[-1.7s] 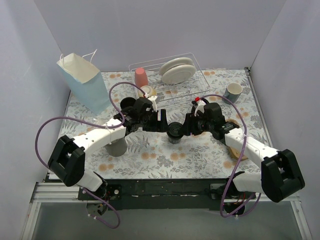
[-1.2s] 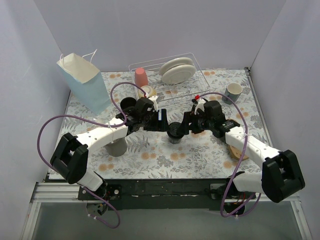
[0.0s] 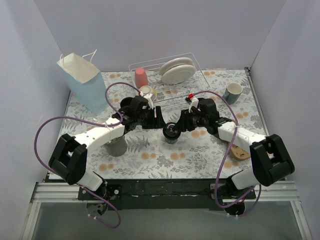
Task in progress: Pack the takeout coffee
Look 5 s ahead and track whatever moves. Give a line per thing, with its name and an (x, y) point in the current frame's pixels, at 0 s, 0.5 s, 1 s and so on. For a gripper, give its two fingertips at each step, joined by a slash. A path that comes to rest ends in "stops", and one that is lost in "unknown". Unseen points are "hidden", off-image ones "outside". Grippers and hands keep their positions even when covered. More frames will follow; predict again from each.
robot's left gripper: (157, 126)/(166, 125) (159, 129)/(169, 129) (163, 129)/(170, 129) (165, 128)/(170, 128) stops
robot's right gripper: (173, 128)/(177, 127) (173, 128)/(177, 127) (173, 128)/(177, 127) (176, 122)/(183, 121) (180, 123)/(185, 122) (180, 125)/(182, 124) (181, 124)/(183, 124) (183, 123)/(186, 122) (182, 128)/(184, 128) (182, 129)/(183, 129) (181, 123)/(185, 122)

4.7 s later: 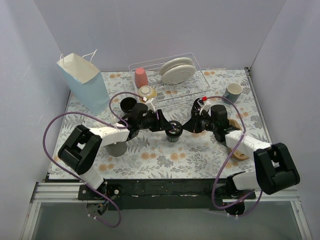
black lidded coffee cup: (174, 131) (174, 131) (174, 130) (174, 130) (174, 129) (174, 129) (172, 128) (169, 127) stops
robot's left gripper: (166, 129)/(171, 129) (167, 129)/(171, 128) (166, 129)/(171, 127) (167, 130)/(171, 127) (166, 128)/(171, 126) (167, 128)/(171, 126) (163, 128)/(172, 125) (157, 125)/(164, 124) (156, 125)/(162, 124) stops
robot's right gripper: (182, 127)/(183, 127) (179, 121)/(186, 121) (177, 127)/(185, 128) (175, 129)/(182, 130) (174, 126)/(180, 128) (174, 125)/(180, 128) (173, 122)/(177, 123) (172, 121)/(176, 121) stops

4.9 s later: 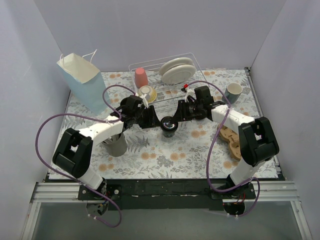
robot's left gripper: (156, 126)/(161, 125) (158, 125)/(162, 124) (158, 125)/(162, 124) (153, 126)/(160, 124) (153, 117)/(161, 116) (154, 125)/(161, 123) stops

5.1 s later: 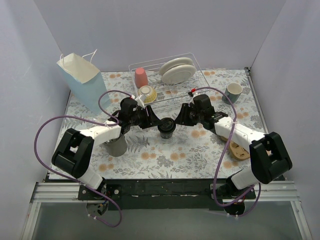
robot's right gripper: (174, 122)/(179, 122) (175, 122)/(177, 123) (175, 124)/(177, 124) (175, 126)/(178, 126) (175, 128)/(180, 129) (176, 132)/(180, 133) (175, 133)/(178, 134) (174, 132)/(177, 133) (174, 132)/(175, 132) (174, 131)/(176, 132) (176, 126)/(179, 127)

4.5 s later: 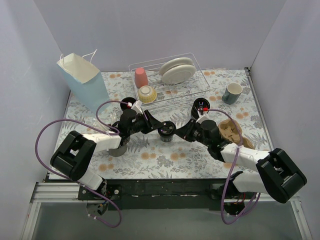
robot's right gripper: (174, 131)/(176, 131) (176, 126)/(179, 127) (176, 125)/(179, 126) (176, 129)/(179, 130) (177, 129)/(180, 131) (178, 129)/(180, 130) (178, 129)/(180, 130) (179, 130)/(180, 131) (179, 131)/(180, 132) (180, 131)/(180, 132) (181, 123)/(182, 124)

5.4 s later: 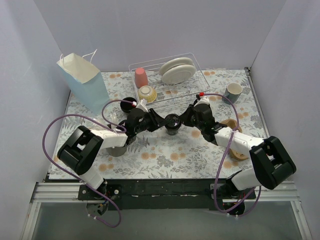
robot's right gripper: (179, 117)/(181, 117) (180, 119)/(181, 120) (180, 124)/(182, 125) (180, 124)/(183, 124) (180, 123)/(183, 123) (178, 124)/(180, 124) (179, 123)/(181, 124) (180, 119)/(184, 119) (181, 120)/(184, 121) (181, 123)/(183, 124) (180, 124)/(183, 125)

